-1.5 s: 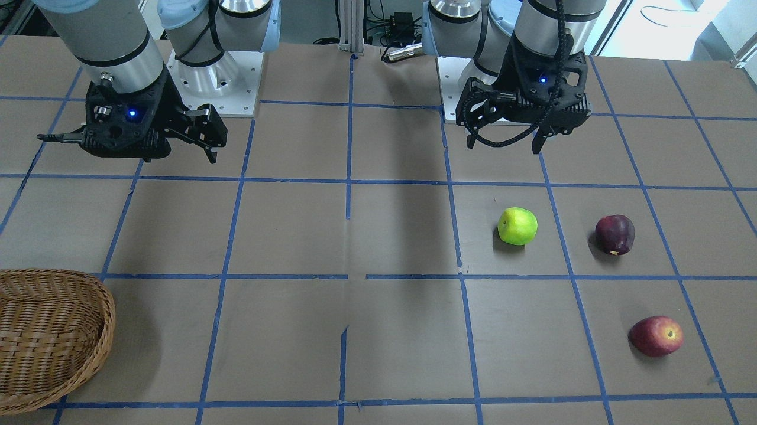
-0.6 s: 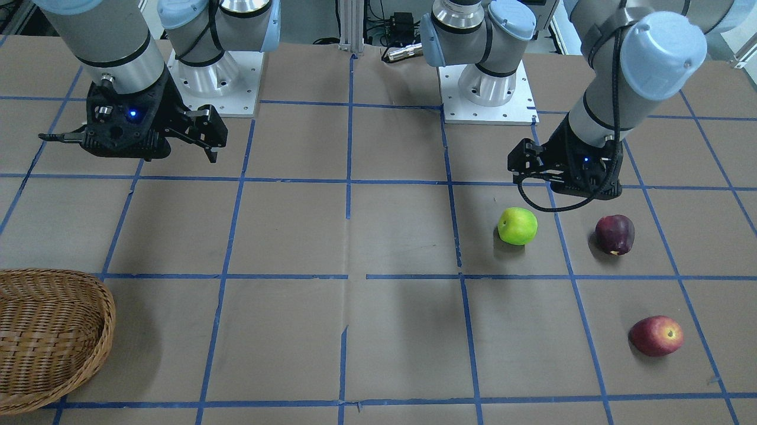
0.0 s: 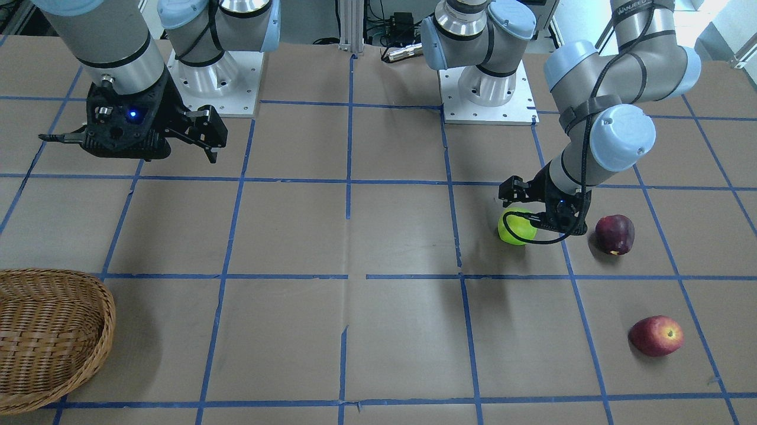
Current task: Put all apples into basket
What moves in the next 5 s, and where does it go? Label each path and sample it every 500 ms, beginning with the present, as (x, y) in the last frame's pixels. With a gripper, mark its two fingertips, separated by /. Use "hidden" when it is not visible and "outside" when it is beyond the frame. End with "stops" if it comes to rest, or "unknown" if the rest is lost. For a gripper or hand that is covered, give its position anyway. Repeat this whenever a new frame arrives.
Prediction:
green apple: (517, 226) (515, 230) (514, 235) (477, 241) (404, 248) (350, 254) (346, 259) stops
robot's left gripper: (546, 212)/(505, 204) (540, 228)/(502, 220) (532, 232)/(502, 226) (498, 245)/(467, 242) (401, 247)/(369, 246) (366, 256)/(335, 254) (368, 257)/(328, 256) (394, 252)/(350, 250) (494, 229)/(449, 227) (604, 212)/(556, 206) (642, 227)/(598, 218)
robot's right gripper: (213, 159)/(155, 158) (214, 159)/(156, 158) (215, 159)/(157, 158) (214, 159)/(156, 157) (215, 157)/(157, 155) (216, 157)/(158, 156) (220, 158)/(163, 156) (229, 162)/(175, 161) (288, 196)/(237, 195) (339, 218)/(292, 215) (361, 235)/(316, 233)

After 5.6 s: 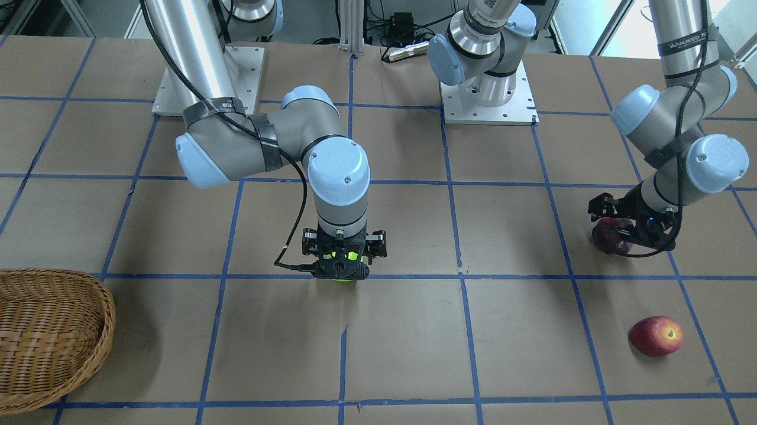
green apple: (344, 261) (342, 260) (340, 260) (256, 268) (89, 284) hidden hidden hidden hidden hidden hidden
dark purple apple: (614, 234) (616, 236) (618, 238) (611, 240) (595, 243) (544, 247) (453, 253) (375, 258) (354, 263) (347, 264) (347, 264)
robot's left gripper: (633, 229)/(593, 219) (628, 237)/(589, 227) (636, 242)/(596, 232) (636, 241)/(603, 233) (628, 245)/(594, 236) (567, 248)/(530, 241) (461, 254)/(423, 253) (385, 262)/(348, 262) (366, 263)/(331, 262) (370, 263)/(326, 262) (414, 262)/(370, 264)
robot's right gripper: (367, 258)/(323, 256) (366, 263)/(324, 262) (362, 266)/(329, 265) (305, 266)/(268, 264) (114, 282)/(69, 281) (5, 311)/outside outside outside outside outside outside

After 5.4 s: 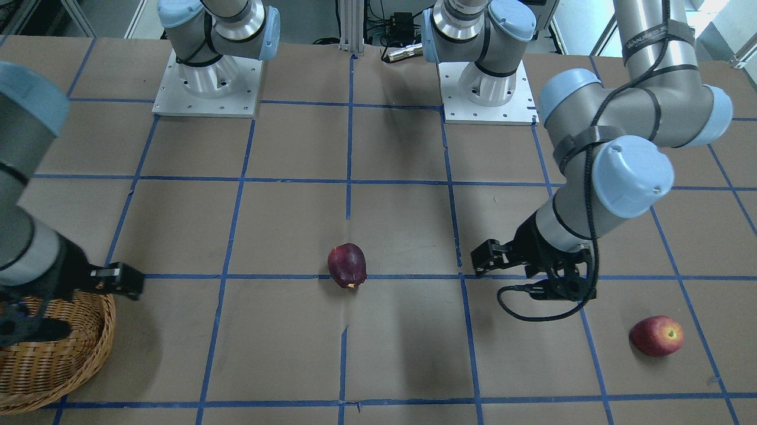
dark purple apple: (347, 264) (347, 264) (347, 264) (347, 264) (335, 267) (316, 271) (298, 275) (201, 287) (52, 306) (16, 336) (13, 339)
red apple: (655, 335) (655, 335) (655, 335) (655, 335) (654, 336) (653, 337) (651, 337) (597, 328) (509, 312) (385, 280) (369, 266)
robot's left gripper: (516, 272)/(470, 271) (637, 294)/(587, 285) (688, 303)/(640, 294) (696, 325)/(649, 318) (676, 337)/(634, 329) (671, 340)/(629, 331) (669, 341)/(633, 333) (629, 334)/(591, 325) (528, 310)/(490, 309) (404, 281)/(367, 283) (377, 262)/(343, 263)
robot's right gripper: (123, 295)/(62, 296) (289, 264)/(236, 273) (346, 253)/(300, 265) (365, 250)/(322, 264) (367, 253)/(326, 267) (367, 258)/(328, 272) (351, 266)/(316, 277) (202, 281)/(159, 279) (76, 308)/(28, 306) (35, 341)/outside (27, 347)/outside

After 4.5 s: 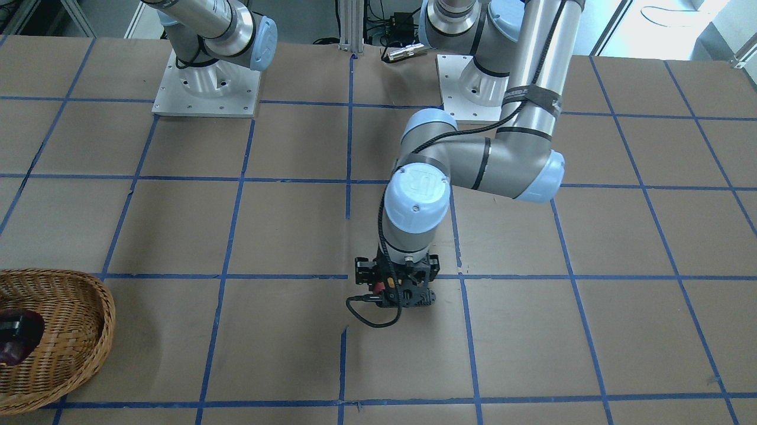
red apple: (387, 281) (370, 268) (360, 259) (360, 259) (360, 259) (360, 259) (360, 259) (360, 259) (356, 260) (349, 263) (342, 266)
robot's left gripper: (413, 285)/(376, 287) (377, 263)/(343, 263) (379, 259)/(338, 261) (411, 241)/(364, 247) (469, 176)/(417, 178) (492, 130)/(440, 130) (515, 155)/(461, 151) (527, 158)/(473, 154) stops
robot's right gripper: (36, 337)/outside (27, 348)/outside (28, 339)/outside (31, 309)/outside (149, 282)/(91, 284) (295, 252)/(245, 247) (349, 256)/(305, 248) (375, 260)/(335, 251) (380, 260)/(340, 251) (384, 265)/(346, 257) (372, 269)/(336, 262)

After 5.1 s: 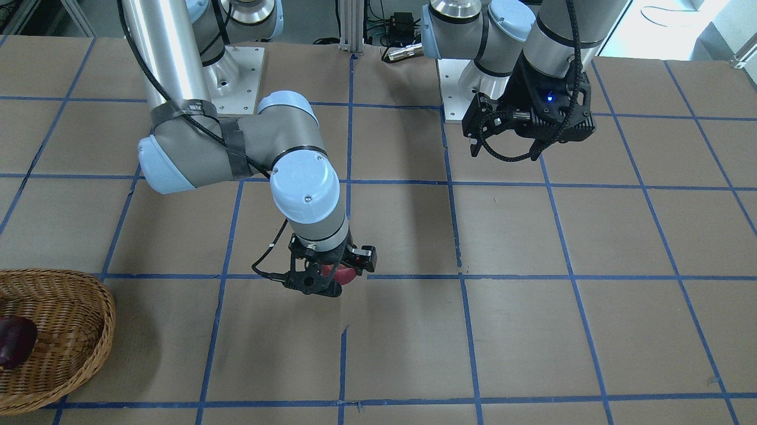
red apple: (339, 267) (231, 283) (123, 300) (40, 316) (46, 331) (49, 342) stops
robot's right gripper: (357, 269)/(320, 262) (217, 276)/(172, 270) (88, 294)/(40, 294) (69, 319)/(24, 321) (72, 336)/(28, 337) (72, 319)/(19, 320) (86, 271)/(29, 273) (169, 211)/(110, 209) (215, 154)/(158, 151) (215, 138)/(158, 134) (214, 136)/(157, 133)

